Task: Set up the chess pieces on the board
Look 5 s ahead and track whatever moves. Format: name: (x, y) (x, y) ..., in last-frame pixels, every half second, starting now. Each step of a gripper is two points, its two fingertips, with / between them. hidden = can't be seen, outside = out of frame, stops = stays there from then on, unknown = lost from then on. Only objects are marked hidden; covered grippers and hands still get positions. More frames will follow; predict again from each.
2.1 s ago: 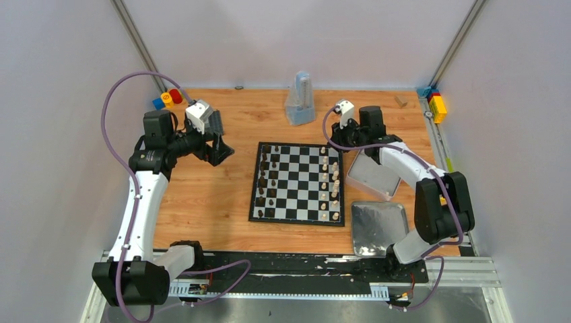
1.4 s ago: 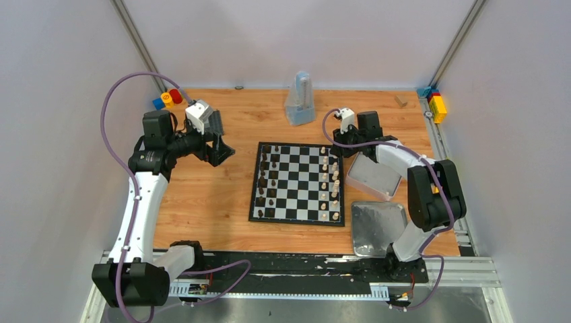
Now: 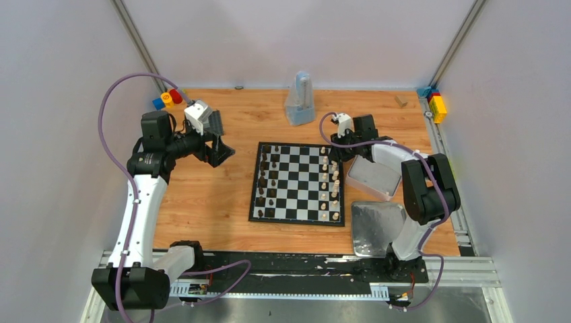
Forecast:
robot's right gripper: (330, 157)/(332, 156) (328, 157)/(333, 155) (329, 154)/(335, 151) (355, 138)/(367, 134) (360, 159)/(373, 157) (353, 158)/(364, 157) (355, 158)/(358, 158) (362, 172)/(363, 171) (367, 184)/(367, 182) (368, 185)/(370, 178) (384, 162)/(394, 155)

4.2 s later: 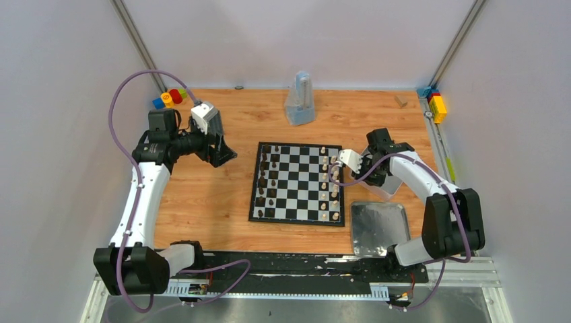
robot's right gripper: (369, 184)/(369, 182) (371, 175)/(377, 166) (388, 166)/(398, 160) (397, 166)/(406, 161) (400, 169)/(407, 165) (403, 167)/(405, 166) (392, 163)/(392, 162) (386, 168)/(393, 165) (393, 168)/(401, 165) (393, 170)/(399, 168) (391, 167)/(393, 167)

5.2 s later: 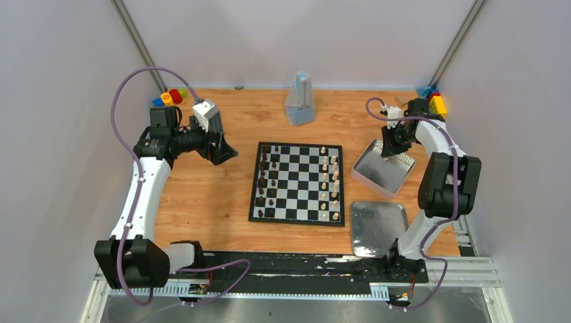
robot's left gripper: (222, 139)/(237, 152) (220, 131)/(236, 144) (220, 128)/(237, 141) (220, 130)/(237, 142) (220, 130)/(237, 142) (221, 130)/(237, 143) (221, 130)/(237, 143) (221, 130)/(238, 143) (221, 130)/(238, 143) (221, 130)/(237, 143) (215, 129)/(233, 140)
robot's right gripper: (383, 155)/(385, 155) (343, 136)/(344, 136) (332, 138)/(333, 137) (330, 146)/(332, 144) (330, 147)/(332, 145) (330, 147)/(332, 145) (332, 147)/(334, 145) (333, 148)/(335, 146) (333, 150)/(335, 148) (331, 151)/(337, 144) (339, 129)/(350, 120)

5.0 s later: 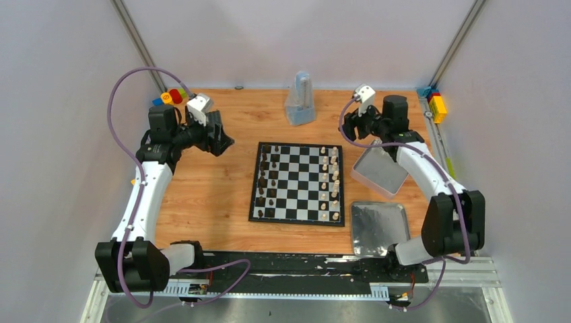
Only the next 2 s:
robot's left gripper: (214, 129)/(233, 140) (190, 121)/(215, 129) (182, 130)/(209, 137) (180, 134)/(208, 140) (180, 135)/(208, 142)
robot's right gripper: (340, 128)/(352, 118) (373, 114)/(400, 105) (377, 132)/(405, 127) (374, 147)/(402, 141) (374, 148)/(402, 142)

